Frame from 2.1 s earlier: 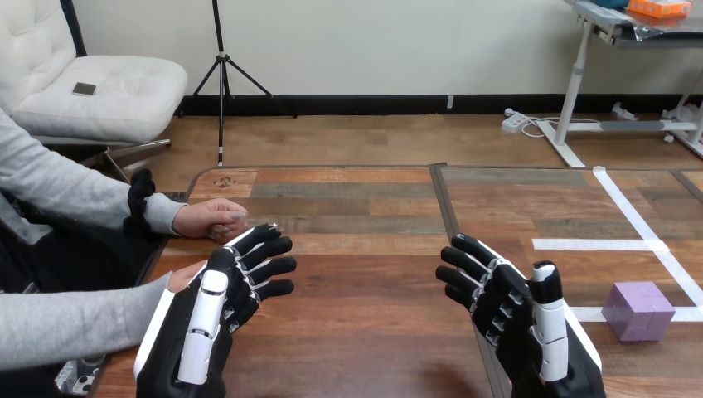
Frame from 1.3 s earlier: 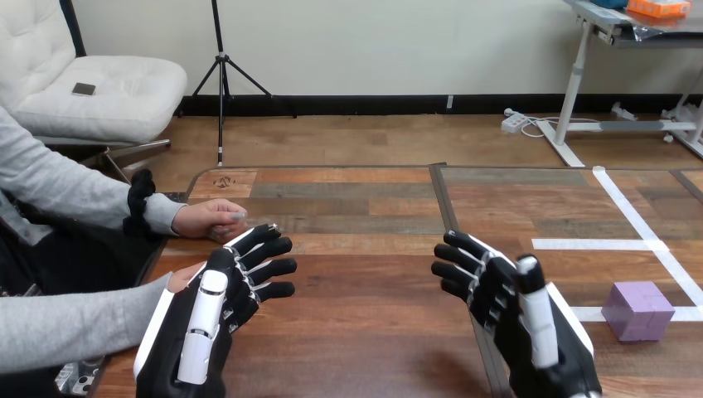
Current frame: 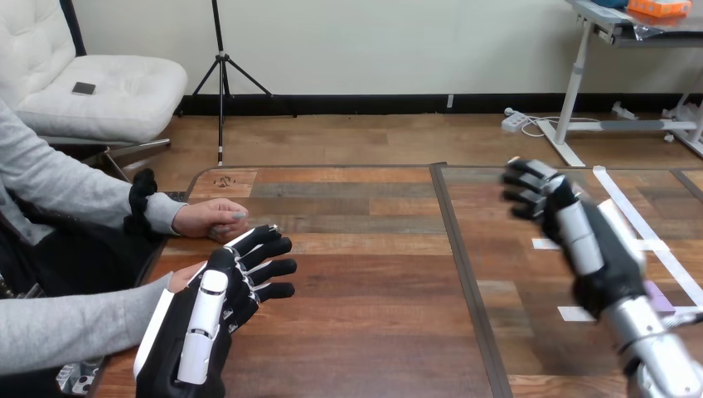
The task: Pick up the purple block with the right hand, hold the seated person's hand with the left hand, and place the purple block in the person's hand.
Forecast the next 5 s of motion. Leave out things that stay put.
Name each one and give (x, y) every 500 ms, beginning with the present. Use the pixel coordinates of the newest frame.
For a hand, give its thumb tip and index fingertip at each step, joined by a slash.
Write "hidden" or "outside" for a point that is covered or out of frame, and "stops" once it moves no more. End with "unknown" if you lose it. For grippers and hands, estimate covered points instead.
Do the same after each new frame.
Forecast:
right robot hand: (557, 178)/(509, 163) (555, 170)/(549, 147) (556, 185)/(579, 155) (555, 220)/(597, 182) (562, 250)/(613, 210) (565, 269)/(618, 219) (568, 289)/(624, 229) (571, 299)/(627, 231) (576, 305)/(629, 235) (582, 307)/(626, 246) (584, 306)/(619, 261)

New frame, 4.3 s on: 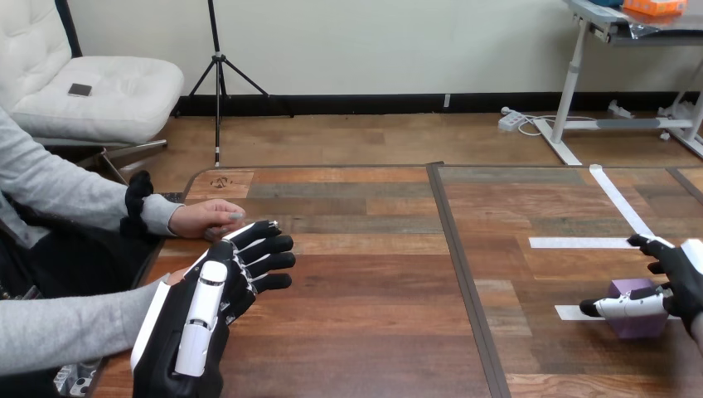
left robot hand: (222, 244)/(277, 225) (217, 241)/(273, 222) (213, 239)/(269, 219) (211, 236)/(267, 216) (210, 233)/(268, 213) stops
right robot hand: (581, 308)/(629, 240) (583, 306)/(622, 255) (585, 305)/(615, 271) (583, 302)/(610, 275) (580, 299)/(606, 271) (574, 288)/(601, 258) (565, 270)/(590, 236) (550, 272)/(570, 225) (549, 275)/(562, 216) (567, 279)/(573, 211) (585, 284)/(583, 207)

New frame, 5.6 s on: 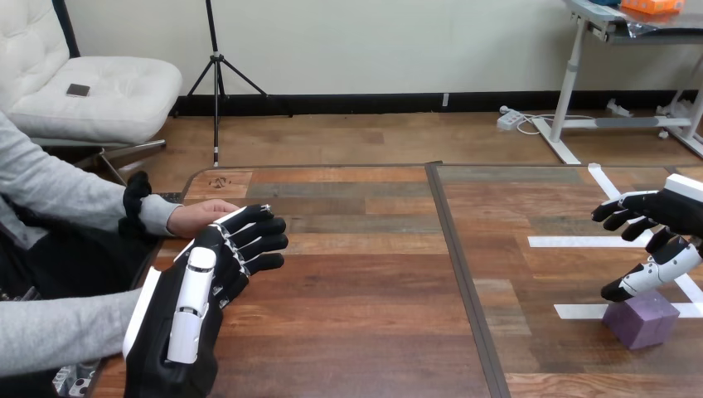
left robot hand: (210, 230)/(270, 209) (210, 230)/(270, 208) (210, 230)/(271, 208) (210, 230)/(271, 208) (210, 230)/(271, 208) (209, 229)/(272, 210) (209, 229)/(272, 212) (208, 230)/(276, 212) (198, 232)/(270, 211) (187, 233)/(264, 211) (178, 235)/(262, 214)
right robot hand: (602, 294)/(593, 215) (610, 286)/(594, 208) (616, 296)/(597, 215) (622, 306)/(599, 223) (628, 316)/(602, 231) (632, 333)/(603, 248) (636, 350)/(604, 266) (639, 364)/(607, 281) (642, 372)/(607, 296) (637, 370)/(606, 302) (628, 364)/(605, 301)

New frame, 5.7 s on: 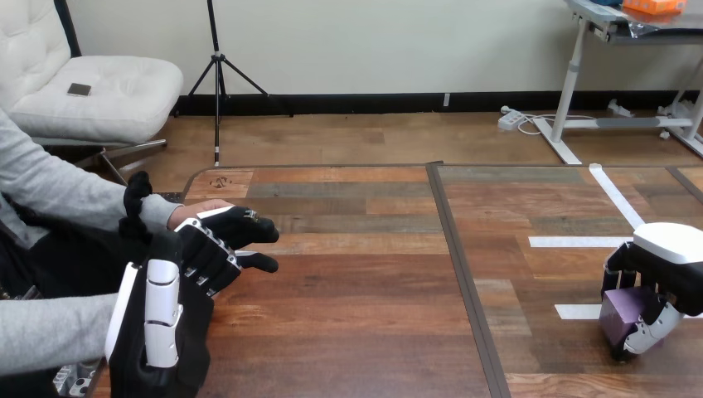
purple block: (634, 319) (626, 306) (618, 294) (603, 270) (587, 249) (575, 246) stops
left robot hand: (166, 237)/(259, 217) (167, 237)/(260, 218) (168, 236)/(260, 220) (180, 238)/(260, 222) (199, 244)/(260, 225) (239, 266)/(266, 231) (273, 289)/(267, 230) (279, 307)/(245, 200) (271, 311)/(229, 180) (256, 299)/(220, 170) (242, 301)/(213, 174)
right robot hand: (615, 355)/(603, 299) (606, 342)/(596, 286) (596, 329)/(589, 272) (577, 305)/(576, 247) (558, 283)/(562, 225) (545, 280)/(549, 224) (535, 279)/(540, 224) (537, 280)/(542, 225) stops

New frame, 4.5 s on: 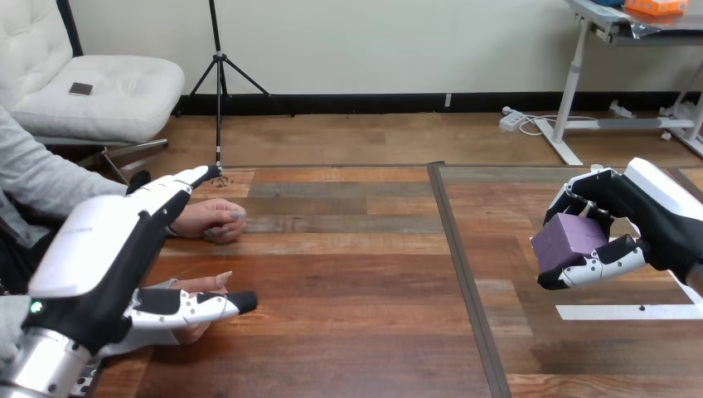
left robot hand: (256, 299)/(220, 170) (242, 301)/(213, 174) (230, 309)/(212, 187) (220, 334)/(216, 222) (206, 351)/(213, 240) (187, 358)/(196, 255) (168, 363)/(177, 266) (153, 368)/(165, 273) (150, 369)/(161, 274) (147, 364)/(159, 268) (144, 359)/(156, 263)
person's right hand: (232, 273)/(225, 292) (232, 272)/(226, 293) (233, 273)/(228, 294) (238, 273)/(232, 296) (245, 273)/(238, 296) (247, 273)/(240, 296) (248, 275)/(241, 297) (253, 279)/(243, 299) (264, 284)/(250, 301) (271, 287)/(255, 303) (277, 291)/(260, 304)

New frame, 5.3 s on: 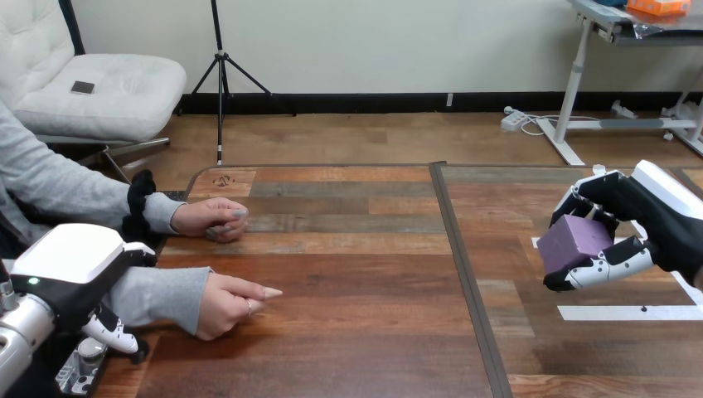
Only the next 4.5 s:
purple block: (576, 246) (575, 245) (574, 244) (573, 243) (573, 243) (568, 242) (562, 240) (555, 237) (547, 237) (539, 234)
left robot hand: (143, 356)/(155, 259) (145, 352)/(156, 260) (147, 348)/(157, 261) (152, 341)/(158, 260) (157, 333)/(160, 257) (164, 326)/(162, 255) (172, 319)/(163, 253) (179, 311)/(166, 250) (192, 298)/(175, 239) (205, 287)/(185, 228)
right robot hand: (545, 281)/(551, 225) (544, 280)/(550, 224) (544, 279)/(550, 224) (544, 278)/(549, 223) (544, 278)/(549, 223) (538, 276)/(545, 221) (532, 274)/(540, 219) (524, 272)/(534, 217) (515, 270)/(526, 215) (505, 266)/(518, 212)
person's right hand: (281, 292)/(263, 305) (283, 293)/(264, 305) (285, 294)/(265, 306) (286, 292)/(267, 305) (287, 287)/(268, 302) (288, 278)/(275, 295) (290, 268)/(285, 288) (294, 251)/(304, 280) (300, 224)/(331, 286) (315, 217)/(345, 272)

